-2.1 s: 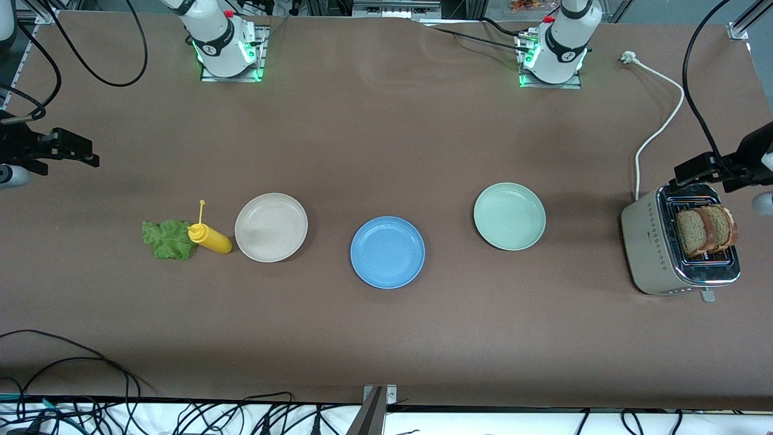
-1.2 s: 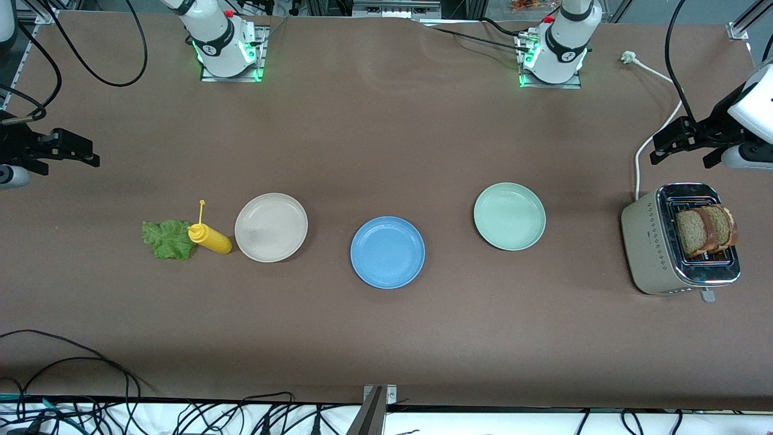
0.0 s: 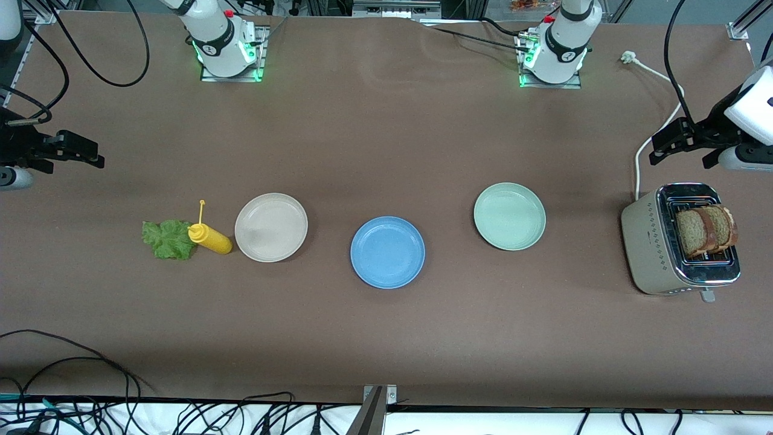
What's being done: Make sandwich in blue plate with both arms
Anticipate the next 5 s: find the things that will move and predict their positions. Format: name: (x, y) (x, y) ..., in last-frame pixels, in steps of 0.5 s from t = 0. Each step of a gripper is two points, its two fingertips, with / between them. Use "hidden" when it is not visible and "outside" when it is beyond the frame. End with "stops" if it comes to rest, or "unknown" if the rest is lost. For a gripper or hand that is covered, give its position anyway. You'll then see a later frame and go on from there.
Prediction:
robot's left gripper: (653, 160)/(702, 163) (650, 161)/(699, 164) (650, 161)/(698, 165) (651, 161)/(700, 165) (652, 161)/(700, 165) (653, 163)/(702, 166) (670, 173)/(717, 173) (703, 197)/(748, 194) (712, 209)/(757, 205) (707, 225)/(748, 221) (692, 233)/(732, 230)

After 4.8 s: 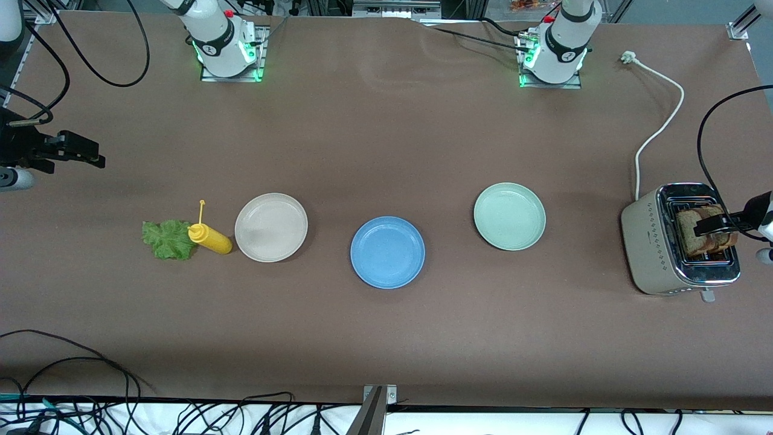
bread slice: (691, 234) (691, 234) (691, 234) (691, 234) (699, 233) (707, 231) (708, 229) (646, 226) (583, 223) (509, 222) (447, 223)
robot's left gripper: (697, 232)/(737, 228) (685, 234)/(721, 231) (685, 234)/(708, 232) (693, 234)/(698, 233) (706, 238)/(711, 238) (728, 233)/(732, 233) (728, 221)/(733, 221) (676, 216)/(681, 217) (590, 218)/(594, 219) (511, 213)/(515, 215) (456, 219)/(460, 220)

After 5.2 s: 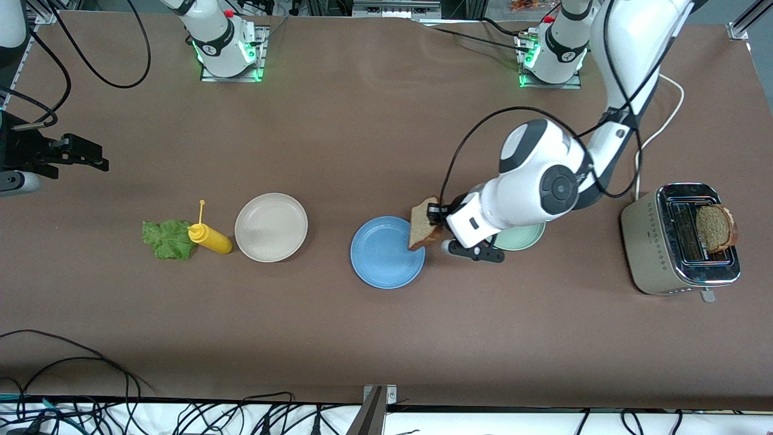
bread slice: (425, 224) (398, 229) (390, 234) (392, 238) (396, 241) (400, 245) stops
robot's left gripper: (433, 220)/(436, 220) (402, 225)/(405, 226) (395, 230)/(398, 231) (392, 233)/(401, 234) (387, 238)/(417, 243) (407, 244)/(440, 250) (453, 232)/(491, 239) (494, 218)/(537, 222) (538, 193)/(585, 195) (592, 169)/(643, 170) (630, 144)/(682, 146)
robot's right gripper: (58, 174)/(104, 167) (56, 174)/(103, 166) (55, 174)/(102, 166) (53, 175)/(99, 166) (51, 176)/(97, 167) (72, 206)/(116, 199) (92, 231)/(132, 224) (82, 240)/(122, 231) (95, 242)/(133, 234) (112, 244)/(145, 238) (126, 247)/(157, 240)

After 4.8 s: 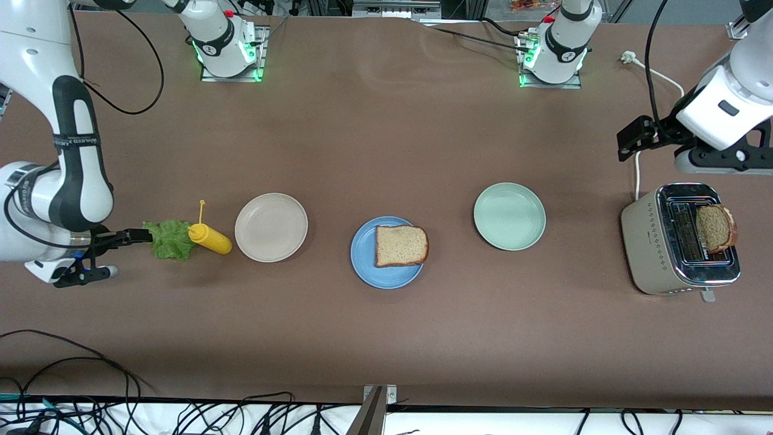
green lettuce leaf: (170, 239) (170, 239) (170, 239) (169, 240) (169, 241) (166, 236) (159, 230) (157, 223) (167, 212) (227, 203) (292, 205)
robot's left gripper: (622, 155)/(674, 157) (645, 132)/(696, 135) (656, 138)/(707, 142) (654, 143)/(705, 148) (652, 145)/(702, 150) (651, 146)/(702, 151) (652, 147)/(702, 152) (652, 147)/(702, 153) stops
robot's right gripper: (117, 245)/(149, 238) (139, 251)/(169, 244) (142, 256)/(169, 248) (151, 256)/(170, 250) (163, 254)/(165, 254) (158, 250)/(160, 249) (153, 244)/(154, 244) (147, 238)/(148, 237) (159, 227)/(160, 226) (215, 219)/(217, 218) (283, 221)/(284, 221)

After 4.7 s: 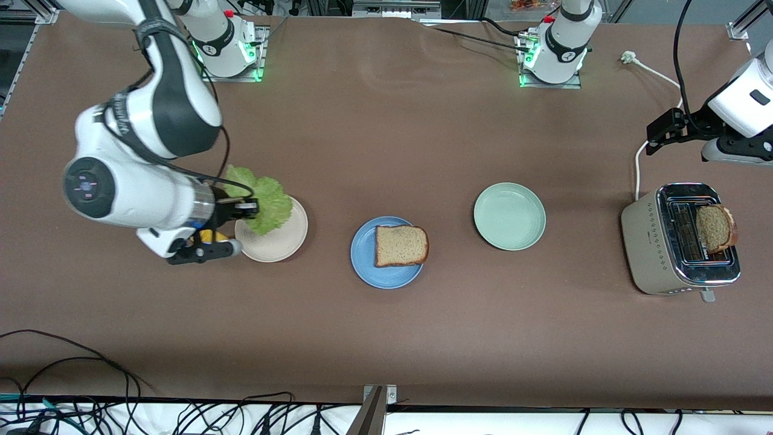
green lettuce leaf: (258, 199) (325, 211) (379, 222) (388, 229) (397, 237) (404, 243) stops
robot's left gripper: (649, 150)/(700, 156) (649, 154)/(700, 160) (649, 155)/(700, 161) (649, 156)/(700, 162) (650, 158)/(701, 163) (650, 158)/(701, 164) (650, 158)/(701, 164) (650, 159)/(701, 165) (650, 159)/(702, 165) (650, 164)/(701, 170) (665, 170)/(717, 174)
robot's right gripper: (249, 215)/(251, 215) (313, 227)/(315, 228) (370, 232)/(371, 232) (390, 242)/(391, 242) (388, 248)/(390, 248) (378, 249)/(393, 252) (363, 251)/(395, 255) (340, 254)/(374, 255) (290, 254)/(327, 250) (246, 247)/(284, 237) (196, 233)/(232, 216)

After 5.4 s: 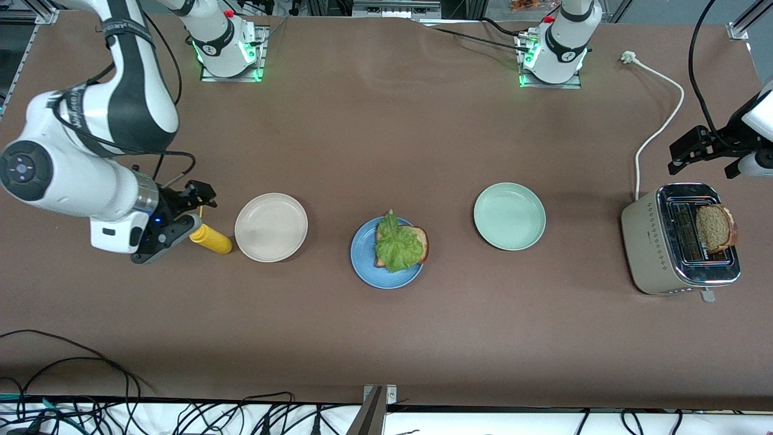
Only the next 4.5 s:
robot's right gripper: (177, 228)/(210, 204) (140, 222)/(167, 190) (123, 220)/(138, 184) (136, 229)/(143, 193) (160, 233)/(161, 198) (170, 237)/(172, 204) (191, 243)/(193, 212) (202, 250)/(204, 219) (208, 254)/(210, 224) (216, 259)/(218, 228)

